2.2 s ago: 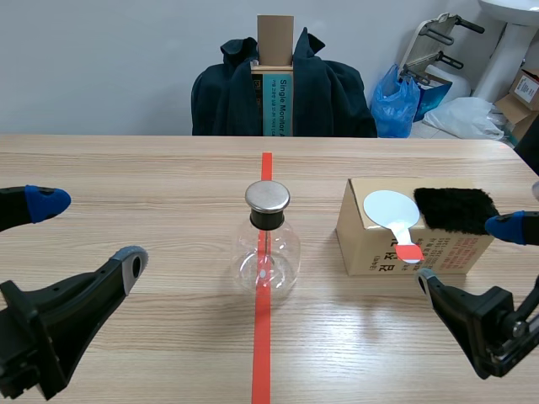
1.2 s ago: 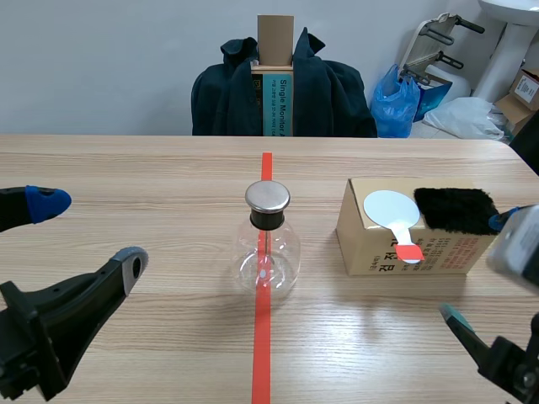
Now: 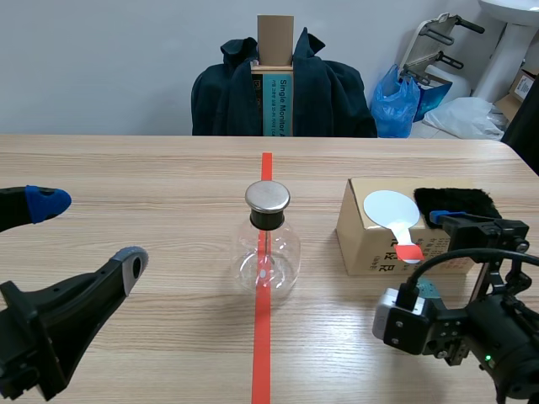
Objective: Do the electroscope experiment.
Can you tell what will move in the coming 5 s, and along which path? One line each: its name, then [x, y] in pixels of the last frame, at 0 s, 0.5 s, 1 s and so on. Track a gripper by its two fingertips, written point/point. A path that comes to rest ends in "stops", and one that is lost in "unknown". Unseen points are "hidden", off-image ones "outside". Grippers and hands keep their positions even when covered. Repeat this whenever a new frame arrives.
white round paddle with red-taped handle: [395, 221] [395, 221] [395, 221] [395, 217] [408, 211] [501, 46] hidden hidden hidden hidden hidden
robot's left gripper: [61, 201]/[130, 247] [61, 201]/[130, 247] [61, 201]/[130, 247] [61, 201]/[130, 247] [61, 201]/[130, 247] [61, 201]/[130, 247] [61, 201]/[130, 247] [67, 214]/[127, 254] [144, 247]/[144, 247] [195, 272]/[195, 272] [206, 270]/[206, 270]
robot's right gripper: [418, 281]/[435, 221] [396, 293]/[411, 233] [402, 258]/[414, 208] [407, 239]/[409, 232] [414, 233]/[414, 232] [516, 118]/[517, 117] outside outside outside outside outside

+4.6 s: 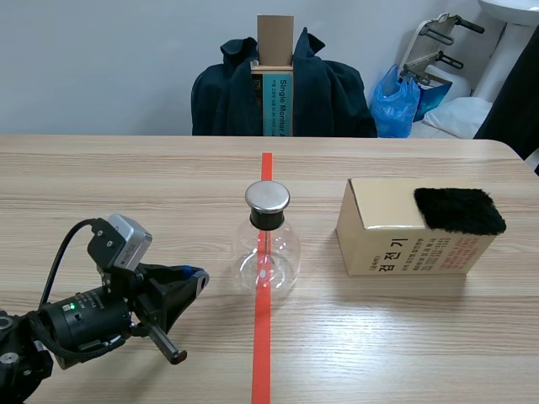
white round paddle with red-taped handle: hidden hidden [334, 58] [339, 132] [337, 153] [304, 174] [283, 183] [273, 189] [329, 168] [315, 173] [288, 182]
robot's left gripper: [201, 274]/[201, 274] [206, 270]/[206, 270] [206, 270]/[206, 270] [206, 270]/[206, 270] [208, 268]/[208, 268] [212, 267]/[212, 267] stops
robot's right gripper: outside outside [368, 81]/[369, 79] [359, 153]/[359, 152] [354, 176]/[355, 175] [327, 192]/[328, 191] [302, 206]/[302, 205] [299, 208]/[299, 207] [344, 187]/[345, 186] [355, 185]/[356, 184] [311, 200]/[311, 199]

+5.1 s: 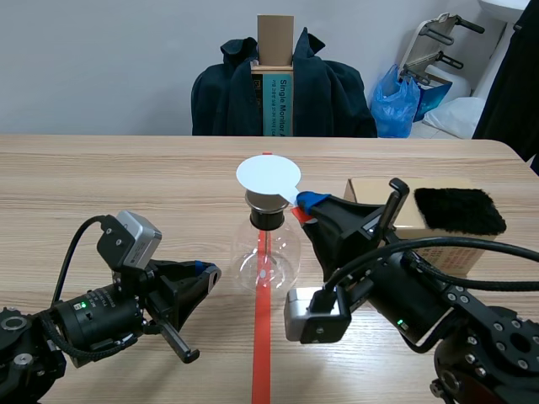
white round paddle with red-taped handle: [276, 186] [280, 184] [333, 172] [441, 57] hidden hidden hidden hidden [494, 182] [476, 201] [470, 214]
robot's left gripper: [213, 269]/[213, 269] [213, 269]/[213, 269] [213, 269]/[213, 269] [212, 269]/[212, 269] [210, 268]/[210, 268] [139, 243]/[175, 326] [128, 263]/[163, 359] [129, 259]/[164, 354] stops
robot's right gripper: [302, 205]/[302, 204] [295, 209]/[296, 208] [352, 189]/[353, 188] [427, 130]/[428, 129] outside outside outside outside [537, 181]/outside [479, 232]/[479, 231] [473, 241]/[473, 240]

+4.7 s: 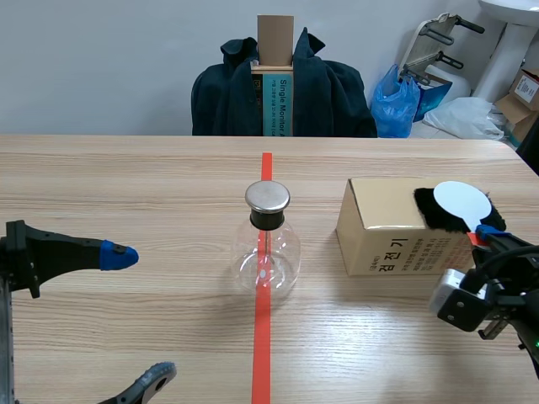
white round paddle with red-taped handle: [467, 211] [472, 215] [478, 219] [459, 222] [462, 223] [484, 224] [461, 224] [500, 156] hidden hidden hidden
robot's left gripper: [129, 259]/[164, 354] [129, 259]/[164, 354] [128, 261]/[163, 356] [129, 261]/[165, 355] [129, 261]/[165, 355] [129, 261]/[165, 355] [129, 261]/[165, 355] [129, 261]/[165, 355] [136, 269]/[160, 326] [156, 263]/[156, 263] [201, 282]/[201, 282]
robot's right gripper: [479, 234]/[480, 233] [479, 241]/[480, 240] [480, 243]/[480, 242] [492, 245]/[493, 244] [472, 249]/[472, 248] [497, 250]/[498, 249] [474, 250]/[474, 249] [493, 213]/[493, 212] outside outside outside

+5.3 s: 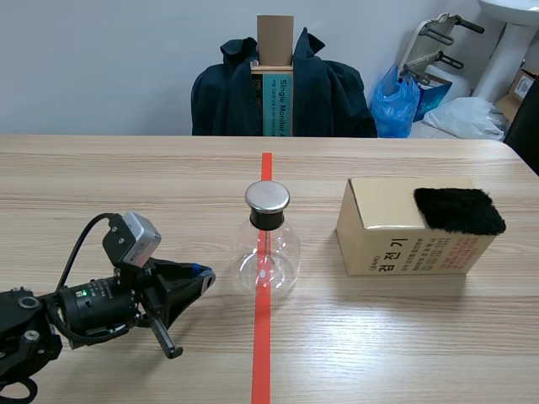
white round paddle with red-taped handle: hidden hidden hidden [336, 153] [315, 171] [282, 182] [267, 191] [285, 182] [325, 170] [332, 168] [292, 183]
robot's right gripper: outside outside [362, 99]/[363, 98] [352, 181]/[352, 180] [336, 189]/[336, 188] [303, 203]/[303, 202] [292, 211]/[293, 210] [305, 205]/[305, 204] [342, 189]/[342, 188] [349, 188]/[349, 186] [315, 202]/[315, 201]

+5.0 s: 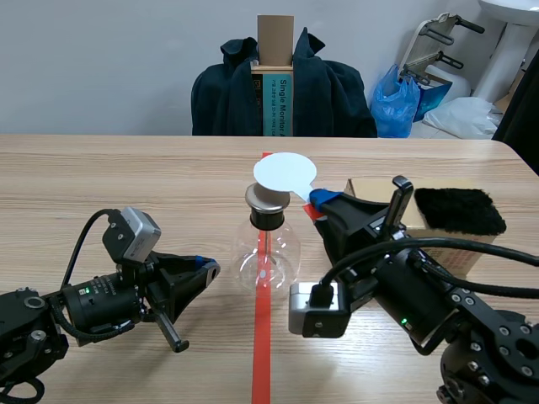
white round paddle with red-taped handle: [292, 183] [271, 195] [304, 185] [337, 175] [321, 181] [293, 191] [282, 195] [282, 195] [282, 195] [291, 191] [345, 173]
robot's right gripper: [315, 202]/[315, 201] [297, 214]/[297, 213] [311, 211]/[311, 210] [350, 194]/[350, 193] [345, 196]/[346, 195] [307, 214]/[307, 213] [306, 214]/[306, 213] [306, 214]/[306, 213] [306, 214]/[306, 213] [307, 214]/[307, 213] [362, 191]/[362, 190]

